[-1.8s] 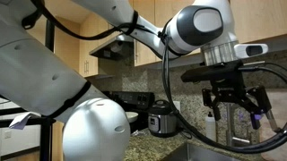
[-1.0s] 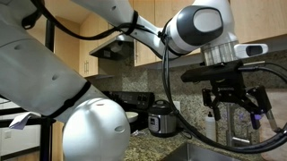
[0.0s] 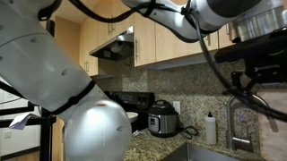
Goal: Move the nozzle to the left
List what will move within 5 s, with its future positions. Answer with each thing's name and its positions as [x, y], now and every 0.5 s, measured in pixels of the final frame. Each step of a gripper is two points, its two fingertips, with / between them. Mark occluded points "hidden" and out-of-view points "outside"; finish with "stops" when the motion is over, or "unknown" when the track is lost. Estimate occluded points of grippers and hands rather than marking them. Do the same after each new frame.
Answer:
gripper: outside/[255, 106] outside/[262, 102] outside/[256, 119] outside/[255, 122] outside/[257, 120] [280, 130]/[252, 121] outside/[265, 143] outside/[278, 152] [276, 127]/[272, 135] [272, 125]/[270, 133] [274, 125]/[269, 133]

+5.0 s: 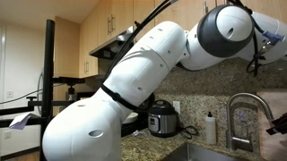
curved metal faucet nozzle: [249, 113] [249, 113] [249, 113] [249, 113] [249, 113] [246, 113] [242, 113] [238, 114] [237, 114] [235, 114] [232, 114]
gripper: [274, 125]/[269, 133] [277, 119]/[269, 126] [275, 114]/[267, 121] [269, 117]/[263, 124] [266, 117]/[260, 124] [262, 119]/[257, 125] [248, 125]/[245, 132] [246, 125]/[241, 131] [252, 119]/[245, 126] [248, 116]/[242, 122] [241, 115]/[233, 122]

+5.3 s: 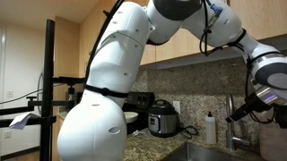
curved metal faucet nozzle: [230, 114] [227, 114] [224, 113] [221, 113] [219, 113] [217, 112] stops
gripper: [235, 114]/[227, 121] [227, 112]/[220, 118] [221, 111]/[214, 117] [213, 111]/[206, 116] [207, 110]/[199, 116] [203, 110]/[194, 115] [201, 109]/[192, 115] [201, 109]/[192, 115] [201, 111]/[192, 117] [202, 109]/[192, 114] [203, 107]/[192, 111]

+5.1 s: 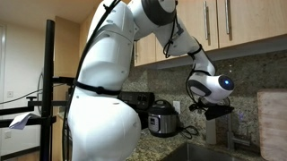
gripper: [203, 106]/[192, 110] [201, 109]/[189, 112] [214, 109]/[199, 110] [210, 105]/[196, 107] [203, 91]/[190, 95] [200, 102]/[187, 105] [199, 99]/[187, 102] [200, 97]/[188, 101] [199, 92]/[187, 96] [205, 92]/[192, 96] [210, 95]/[198, 98]

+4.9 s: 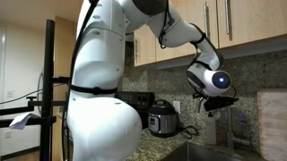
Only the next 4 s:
gripper: [210, 93]/[196, 97] [209, 97]/[201, 99] [204, 97]/[203, 97] [203, 97]/[202, 97] [201, 97]/[200, 97] [200, 93]/[199, 93] [203, 92]/[203, 92] [211, 97]/[211, 97] [210, 122]/[209, 122]

